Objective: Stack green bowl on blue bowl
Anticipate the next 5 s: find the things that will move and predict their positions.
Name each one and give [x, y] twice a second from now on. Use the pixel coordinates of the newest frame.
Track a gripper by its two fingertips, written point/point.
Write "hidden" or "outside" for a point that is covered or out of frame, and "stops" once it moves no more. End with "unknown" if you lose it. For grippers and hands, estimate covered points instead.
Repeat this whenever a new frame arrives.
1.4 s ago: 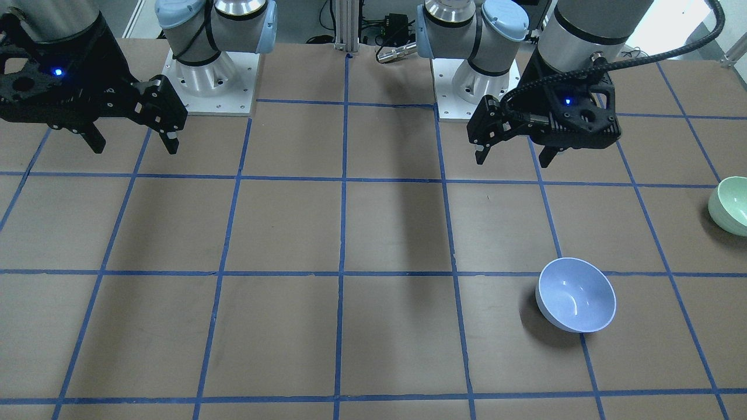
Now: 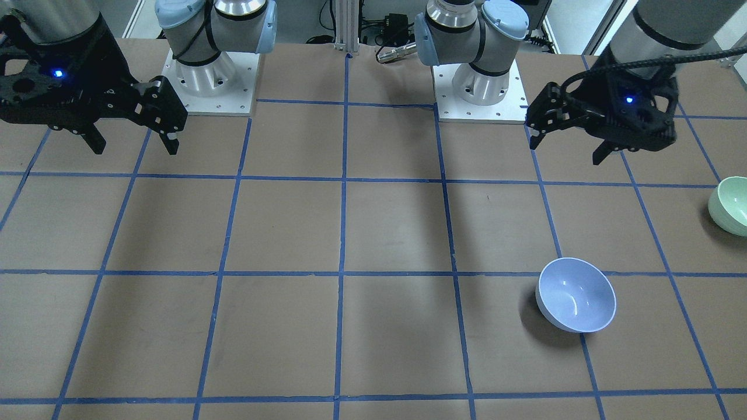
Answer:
robot's left gripper: [590, 161]/[534, 147] [695, 166]/[645, 140] outside/[716, 147] outside outside [744, 201]/[730, 171] [728, 207]/[716, 178] [725, 207]/[715, 182] [723, 200]/[721, 195] [724, 200]/[722, 194] [742, 194]/[741, 192]

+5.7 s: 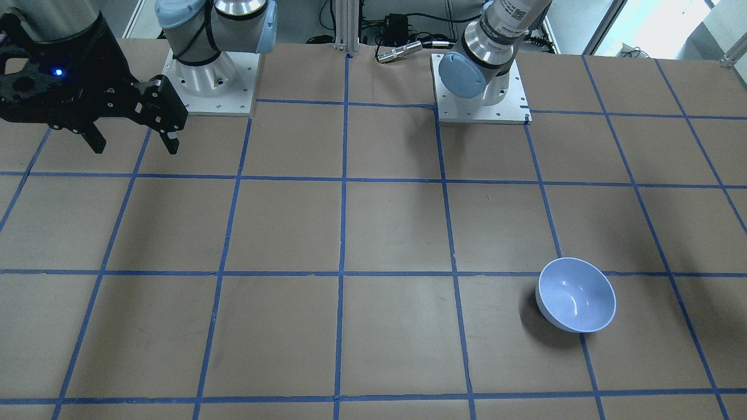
green bowl: hidden hidden [653, 304] [621, 297] [591, 292] [584, 291] [576, 289] stops
robot's left gripper: outside [707, 261]/[706, 258] [619, 277]/[617, 274] [580, 273]/[580, 270] [573, 267]/[572, 264] [569, 264]/[569, 262] [578, 276]/[570, 255] [604, 279]/[587, 240] [633, 226]/[599, 184] [598, 185]/[546, 154] [566, 149]/[509, 139]

